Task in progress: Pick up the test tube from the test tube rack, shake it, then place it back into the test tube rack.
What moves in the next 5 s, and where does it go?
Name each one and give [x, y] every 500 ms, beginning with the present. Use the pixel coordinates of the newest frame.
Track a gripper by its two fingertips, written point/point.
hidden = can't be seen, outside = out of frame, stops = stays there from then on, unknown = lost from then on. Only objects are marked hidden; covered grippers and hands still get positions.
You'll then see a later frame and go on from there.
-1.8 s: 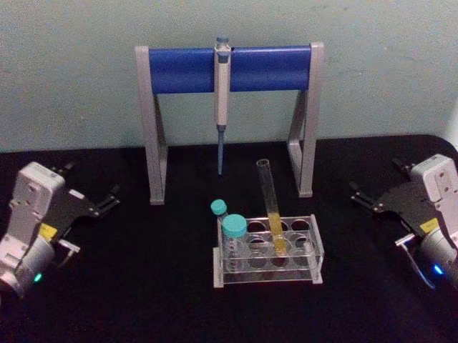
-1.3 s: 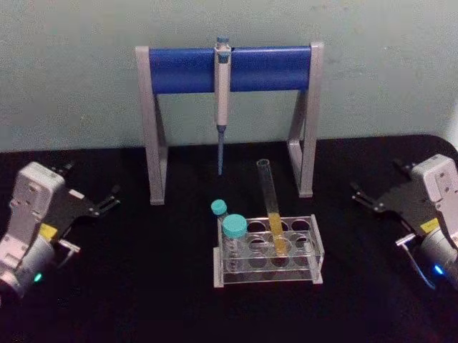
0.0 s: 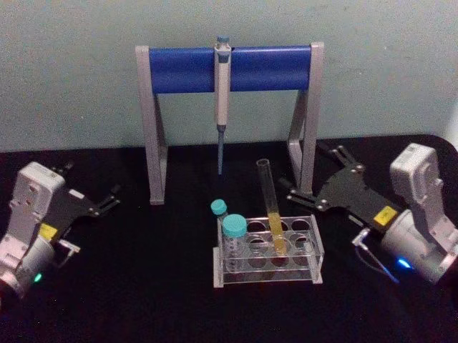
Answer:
glass test tube with yellow liquid: [272, 209] [272, 209] [272, 209] [272, 209] [273, 209] [274, 208] [274, 208] [282, 190] [293, 167] [301, 149] [299, 150]
robot's right gripper: [285, 178]/[321, 144] [258, 187]/[290, 154] [252, 194]/[282, 166] [252, 194]/[282, 166] [256, 190]/[277, 170] [264, 183]/[272, 176] [265, 183]/[272, 176] [275, 169]/[282, 163] [299, 130]/[308, 123] stops

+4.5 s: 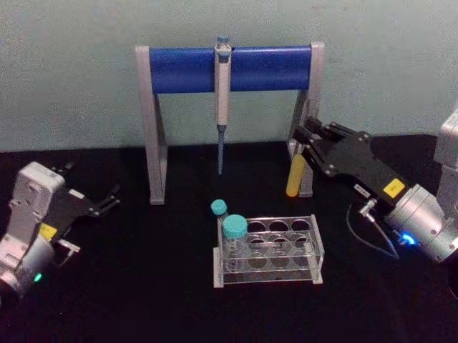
glass test tube with yellow liquid: [301, 149] [299, 150] [290, 157] [285, 176] [316, 183] [344, 162] [316, 148] [280, 158] [302, 181] [330, 173] [315, 168]
robot's right gripper: [302, 126]/[311, 119] [301, 127]/[310, 120] [289, 133]/[298, 125] [278, 156]/[285, 147] [311, 166]/[318, 156] [346, 139]/[355, 131] [311, 122]/[319, 114] [273, 130]/[280, 122] [298, 162]/[305, 153] [332, 151]/[340, 142] [322, 137]/[330, 129]

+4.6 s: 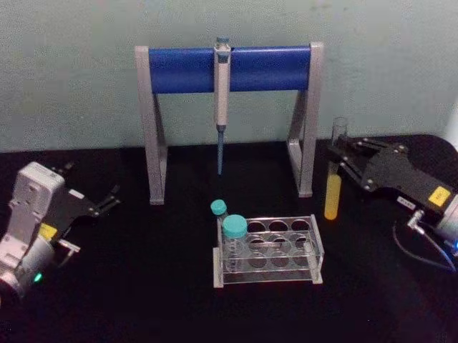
glass test tube with yellow liquid: [336, 169] [310, 168] [284, 166] [288, 186] [317, 184] [318, 171] [302, 174] [290, 177] [285, 184] [281, 192] [280, 198]
robot's right gripper: [333, 147]/[341, 139] [317, 135]/[324, 128] [283, 142]/[290, 134] [284, 161]/[290, 152] [313, 161]/[320, 152] [316, 148]/[324, 140] [300, 148]/[307, 140] [288, 153]/[295, 145] [282, 159]/[288, 151] [279, 168]/[285, 160] [276, 174]/[283, 167]

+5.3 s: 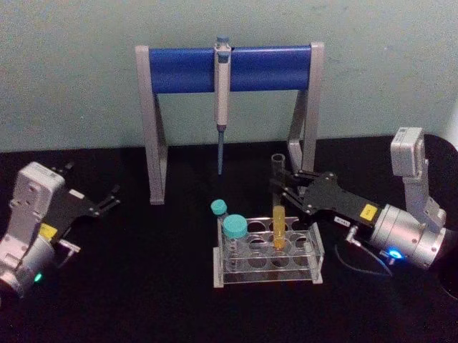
glass test tube with yellow liquid: [278, 202] [277, 206] [277, 209] [277, 211] [276, 212] [274, 211] stops
robot's right gripper: [274, 179]/[280, 171] [272, 183]/[278, 176] [272, 186]/[278, 179] [271, 189]/[277, 181] [271, 190]/[276, 182] [271, 190]/[277, 182] [265, 195]/[280, 176] [261, 202]/[285, 171] [264, 193]/[289, 160] [330, 151]/[372, 135] [336, 191]/[377, 181]

